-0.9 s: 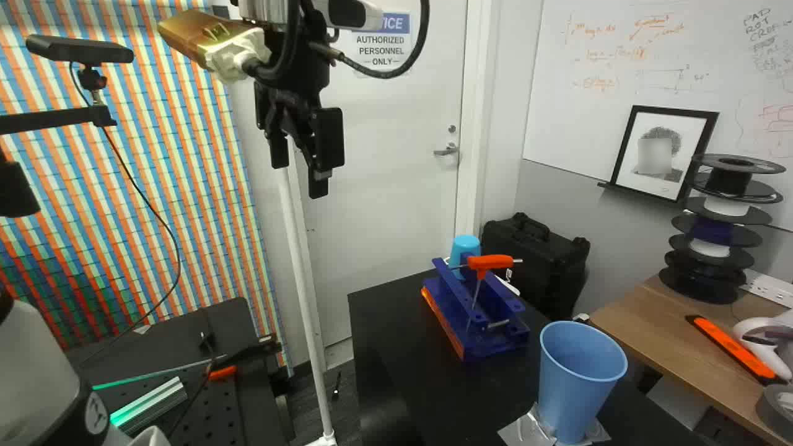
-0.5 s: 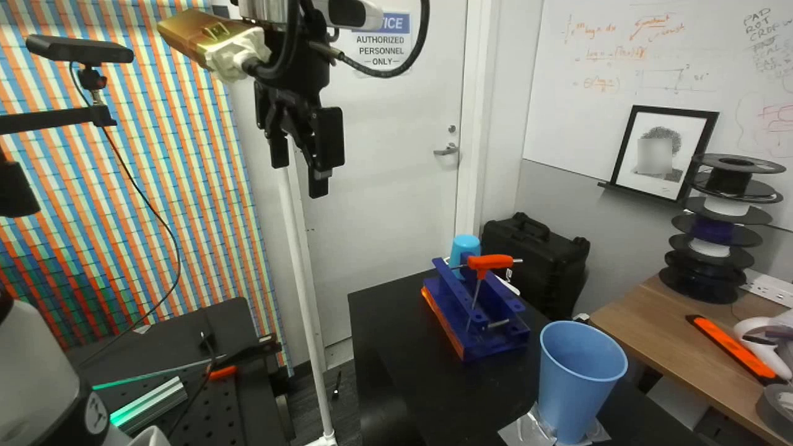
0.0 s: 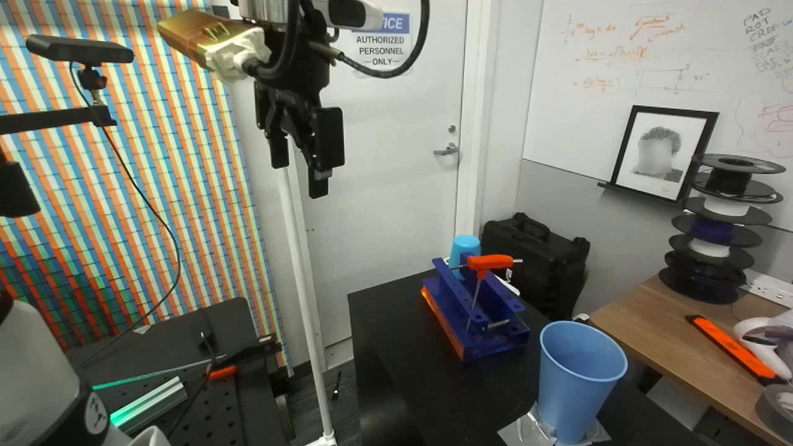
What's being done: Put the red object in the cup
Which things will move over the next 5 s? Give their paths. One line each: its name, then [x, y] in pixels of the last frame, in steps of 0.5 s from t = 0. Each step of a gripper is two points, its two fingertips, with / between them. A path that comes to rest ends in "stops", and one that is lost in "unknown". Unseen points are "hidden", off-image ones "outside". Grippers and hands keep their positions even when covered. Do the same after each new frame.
red T-handle hex key: [484, 278] [484, 278] [484, 278] [484, 278] [484, 278] [482, 274] [482, 254] [529, 212] [585, 211] [579, 283] [554, 334]
gripper: [319, 196]/[283, 170] [347, 200]/[311, 174] [447, 223]/[406, 193] [489, 263]/[451, 233] [500, 287]/[469, 260] [489, 285]/[478, 276] [489, 255]/[481, 248] [531, 190]/[519, 186] [607, 200]/[591, 195] [595, 278]/[582, 269] [559, 347]/[545, 332]

